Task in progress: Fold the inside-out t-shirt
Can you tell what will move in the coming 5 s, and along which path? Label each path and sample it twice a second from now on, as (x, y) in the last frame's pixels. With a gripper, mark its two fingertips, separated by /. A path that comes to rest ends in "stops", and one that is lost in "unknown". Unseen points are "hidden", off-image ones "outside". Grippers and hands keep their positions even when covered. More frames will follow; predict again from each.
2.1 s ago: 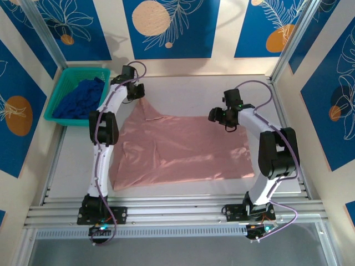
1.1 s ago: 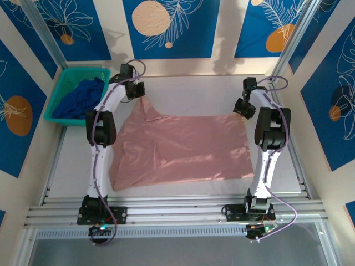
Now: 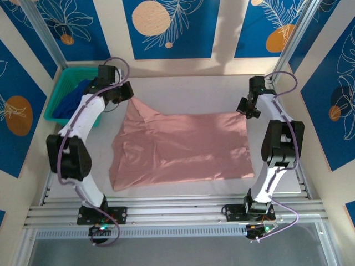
pink t-shirt: (179, 147) (179, 152) (180, 156) stops
robot's left gripper: (131, 93)/(131, 93) (125, 110)/(125, 110) (120, 127)/(120, 127) (118, 137)/(118, 137) (120, 148)/(120, 148) stops
robot's right gripper: (245, 113)/(245, 113) (247, 121)/(248, 121) (248, 128)/(248, 128) (248, 137)/(249, 138) (237, 137)/(246, 140) (169, 148)/(176, 146) (144, 164)/(154, 155) (136, 163)/(148, 147) (132, 155)/(144, 140) (139, 153)/(149, 140) (146, 152)/(150, 147)

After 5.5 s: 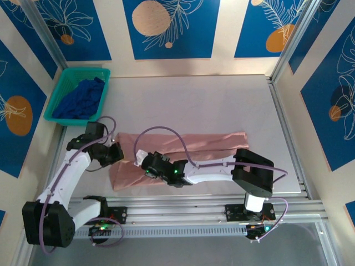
robot's left gripper: (123, 158)/(123, 158) (116, 164)/(126, 159) (119, 157)/(130, 152) (121, 158)/(132, 153) (119, 158)/(130, 153) (117, 159)/(128, 154) (111, 155)/(126, 150) (109, 156)/(127, 149) (109, 153)/(127, 148) (113, 156)/(131, 150) (117, 157)/(132, 153)
robot's right gripper: (149, 159)/(149, 159) (155, 177)/(158, 169) (153, 165)/(159, 160) (154, 171)/(160, 167) (158, 171)/(158, 171) (159, 170)/(159, 170) (161, 174)/(167, 170) (162, 154)/(173, 149) (174, 142)/(185, 139) (169, 148)/(180, 144) (169, 147)/(180, 144)

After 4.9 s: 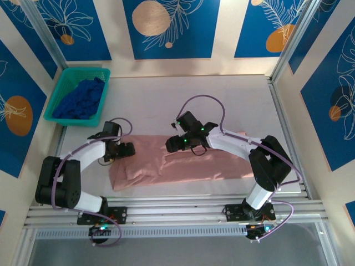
pink t-shirt: (180, 158) (181, 158) (181, 158) (183, 158) (174, 156) (156, 151) (144, 148) (137, 147) (135, 146) (144, 147) (154, 148)
robot's left gripper: (116, 157)/(132, 153) (126, 158)/(137, 156) (130, 158)/(134, 158) (134, 156)/(134, 156) (122, 147)/(122, 147) (104, 135)/(104, 135) (93, 131)/(93, 131) (83, 129)/(83, 129) (86, 130)/(86, 130) (110, 129)/(110, 129) (141, 132)/(141, 132)
robot's right gripper: (169, 147)/(180, 144) (169, 149)/(179, 146) (168, 150)/(179, 146) (169, 150)/(180, 147) (180, 138)/(192, 136) (186, 134)/(197, 134) (187, 133)/(198, 133) (183, 137)/(193, 136) (180, 144)/(188, 144) stops

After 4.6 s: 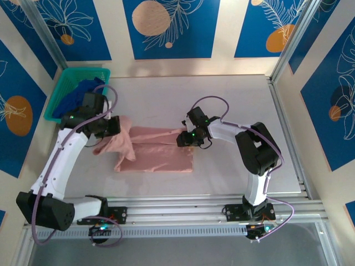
pink t-shirt: (146, 147) (156, 149) (157, 149) (159, 150) (160, 150) (160, 150) stops
robot's left gripper: (118, 129)/(118, 129) (141, 133)/(141, 133) (138, 134)/(138, 134) (188, 136)/(202, 138) (150, 148)/(165, 149) (154, 162)/(166, 162) (148, 165)/(163, 165) (161, 164)/(165, 164) (181, 163)/(181, 163) (189, 167)/(197, 168) (172, 158)/(183, 161)
robot's right gripper: (179, 144)/(187, 144) (178, 144)/(186, 144) (178, 140)/(186, 140) (210, 131)/(219, 135) (180, 130)/(190, 132) (178, 129)/(182, 130) (180, 129)/(183, 130) (181, 129)/(184, 130) (184, 125)/(185, 125) (185, 121)/(191, 122) (191, 127)/(199, 129)

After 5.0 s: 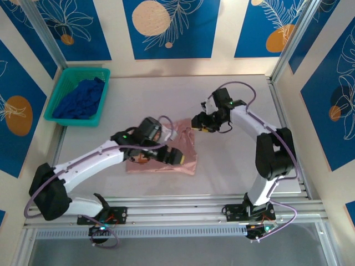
pink t-shirt: (163, 148) (163, 148) (163, 148) (166, 147) (171, 147) (172, 147) (172, 147) (171, 147) (171, 144) (171, 141) (174, 110)
robot's left gripper: (171, 157)/(182, 160) (163, 168)/(175, 171) (153, 148)/(166, 151) (138, 146)/(149, 144) (166, 169)/(177, 171) (143, 124)/(155, 122) (151, 124)/(160, 123) (155, 123)/(159, 123) (157, 123)/(157, 123) (155, 117)/(155, 117) (153, 75)/(153, 74)
robot's right gripper: (191, 127)/(199, 129) (183, 158)/(188, 159) (183, 151)/(189, 153) (182, 157)/(188, 159) (180, 124)/(186, 125) (197, 121)/(207, 124) (189, 122)/(198, 126) (187, 123)/(190, 124) (187, 121)/(188, 121) (187, 113)/(188, 114) (190, 67)/(192, 67)

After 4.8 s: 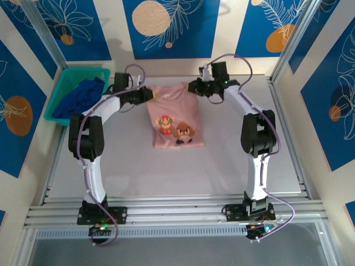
pink t-shirt: (176, 116) (172, 101) (172, 132) (172, 140) (171, 138) (170, 138) (168, 139) (181, 131) (203, 125) (226, 121) (248, 116)
robot's left gripper: (154, 96)/(154, 96) (151, 77)/(151, 77) (156, 132)/(156, 132) (149, 139)/(149, 139) (140, 139)/(149, 136) (133, 136)/(145, 133) (134, 137)/(146, 134) (131, 135)/(143, 132) (129, 136)/(141, 134) stops
robot's right gripper: (187, 89)/(189, 89) (189, 72)/(190, 72) (186, 126)/(188, 126) (182, 121)/(184, 121) (184, 116)/(192, 117) (186, 120)/(196, 122) (177, 132)/(186, 133) (190, 129)/(192, 129) (242, 113)/(244, 113) (263, 108)/(265, 107) (265, 105)/(276, 103)

